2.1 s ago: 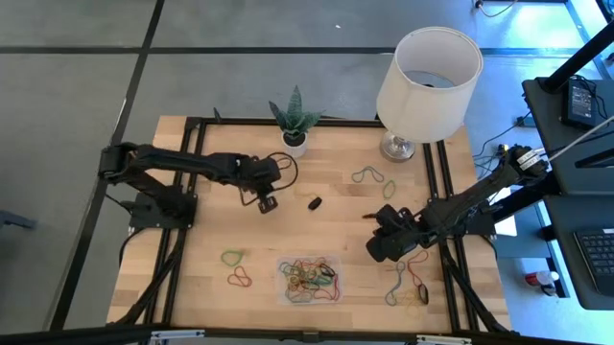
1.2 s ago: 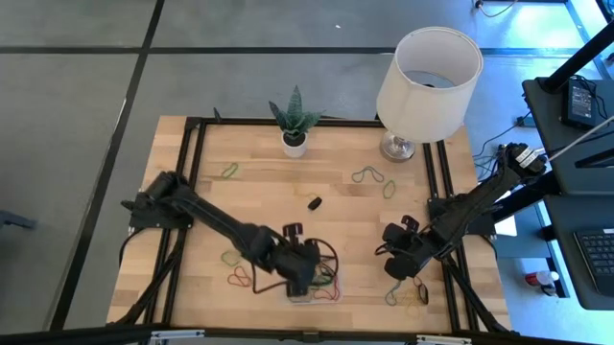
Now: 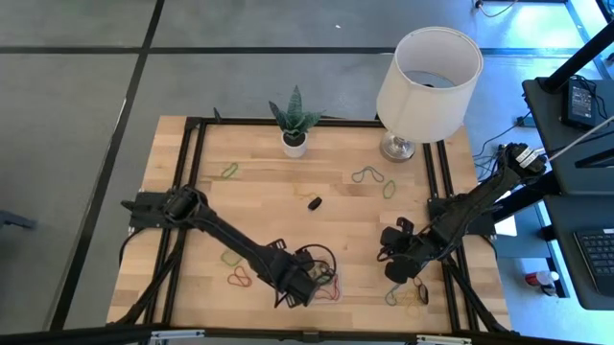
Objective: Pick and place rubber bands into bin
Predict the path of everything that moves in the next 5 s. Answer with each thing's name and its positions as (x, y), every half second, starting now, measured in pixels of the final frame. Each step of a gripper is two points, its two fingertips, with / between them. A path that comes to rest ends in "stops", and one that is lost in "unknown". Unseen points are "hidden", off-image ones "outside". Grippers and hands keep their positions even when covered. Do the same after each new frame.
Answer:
robot's left gripper: (291, 269)/(294, 276) (304, 253)/(304, 253) (295, 238)/(295, 238) (273, 215)/(273, 215) (266, 191)/(266, 191) (261, 189)/(261, 189) (251, 188)/(251, 188) (248, 192)/(248, 192) stops
robot's right gripper: (381, 253)/(381, 253) (379, 255)/(379, 255) (374, 253)/(374, 253) (371, 245)/(371, 245) (395, 273)/(397, 273) (396, 280)/(403, 279) (398, 278)/(399, 278) (381, 258)/(381, 258) (328, 249)/(328, 249) (316, 276)/(316, 276) (314, 280)/(315, 279)

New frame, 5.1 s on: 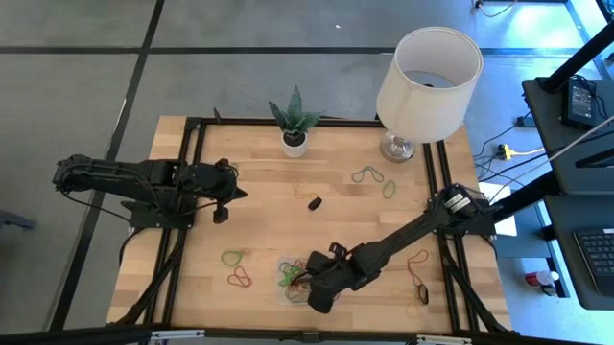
robot's left gripper: (247, 195)/(247, 195) (247, 195)/(247, 195) (249, 194)/(249, 194) (255, 194)/(255, 194) (283, 197)/(283, 198) (302, 187)/(305, 193) (303, 194)/(306, 199) (301, 198)/(301, 198) (292, 194)/(292, 194) (299, 216)/(299, 216) (326, 252)/(326, 252)
robot's right gripper: (314, 281)/(315, 279) (314, 281)/(316, 277) (320, 273)/(320, 272) (341, 244)/(341, 243) (370, 224)/(370, 224) (377, 218)/(377, 218) (378, 222)/(378, 222) (378, 221)/(378, 221) stops

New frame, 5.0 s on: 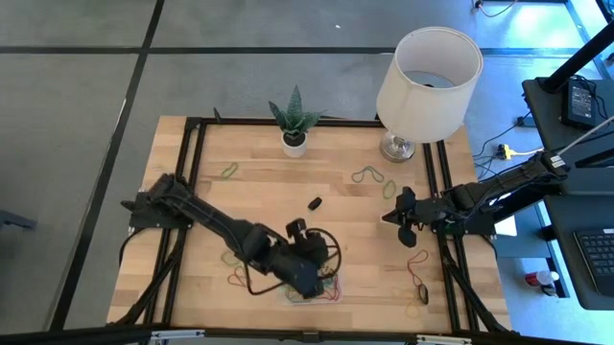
robot's left gripper: (326, 254)/(326, 254) (296, 278)/(296, 278) (292, 272)/(292, 272) (297, 273)/(299, 275) (299, 269)/(303, 275) (308, 247)/(308, 247) (292, 215)/(292, 215) (271, 189)/(271, 189) (262, 185)/(262, 185) (262, 190)/(262, 190) (262, 197)/(262, 197)
robot's right gripper: (382, 219)/(382, 219) (382, 220)/(382, 220) (382, 220)/(382, 220) (382, 221)/(382, 220) (382, 220)/(382, 220) (381, 220)/(381, 220) (377, 211)/(377, 211) (379, 187)/(380, 187) (388, 189)/(393, 188) (392, 195)/(398, 194) (385, 204)/(385, 204)

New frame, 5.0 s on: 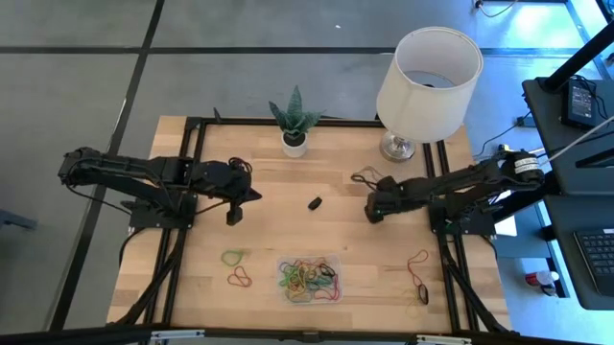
green rubber band: hidden (361, 215) hidden hidden hidden (316, 277) stops
robot's left gripper: (262, 197)/(262, 197) (260, 199)/(260, 199) (259, 205)/(259, 205) (257, 207)/(257, 208) (257, 207)/(257, 208) (257, 207)/(257, 208) (263, 210)/(263, 211) (274, 217)/(274, 217) (271, 204)/(271, 204) (251, 174)/(255, 177) (230, 165)/(238, 168)
robot's right gripper: (385, 204)/(385, 204) (358, 221)/(358, 221) (312, 260)/(312, 260) (318, 281)/(319, 280) (322, 279)/(328, 273) (322, 267)/(322, 266) (347, 247)/(347, 247) (377, 236)/(377, 236) (384, 233)/(384, 233) (383, 227)/(383, 227) (378, 218)/(378, 218)

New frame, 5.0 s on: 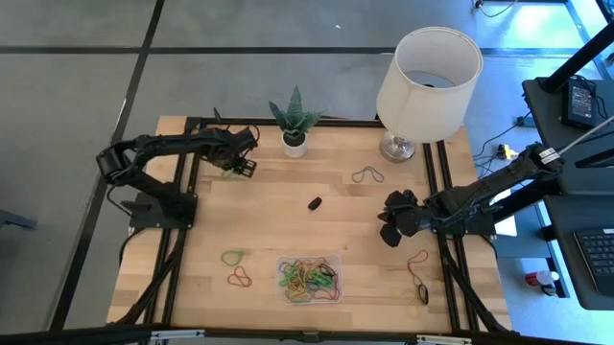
robot's left gripper: (230, 165)/(238, 168) (225, 173)/(232, 176) (233, 174)/(233, 174) (241, 182)/(241, 183) (229, 173)/(232, 174) (227, 171)/(231, 173) (227, 173)/(227, 173) (236, 175)/(236, 175) (263, 190)/(263, 190) (296, 240)/(296, 240) (297, 278)/(297, 279)

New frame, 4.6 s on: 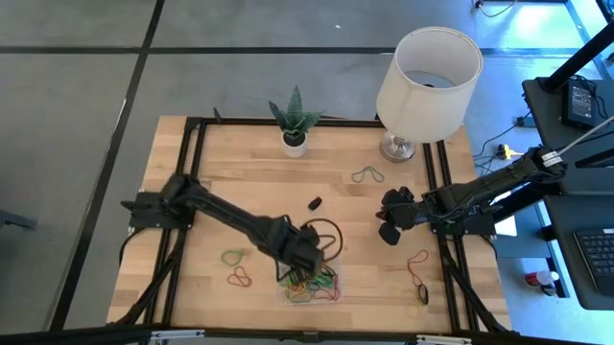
robot's left gripper: (298, 248)/(298, 249) (296, 282)/(296, 283) (295, 283)/(297, 288) (290, 276)/(294, 284) (291, 278)/(291, 280) (294, 264)/(294, 264) (263, 255)/(263, 255) (245, 261)/(245, 261) (246, 263)/(243, 270) (252, 274)/(247, 283) (250, 281)/(250, 281)
robot's right gripper: (376, 216)/(376, 216) (377, 218)/(377, 218) (377, 218)/(377, 218) (377, 218)/(377, 218) (377, 218)/(377, 218) (373, 219)/(374, 218) (369, 224)/(369, 224) (366, 233)/(366, 233) (361, 237)/(362, 237) stops

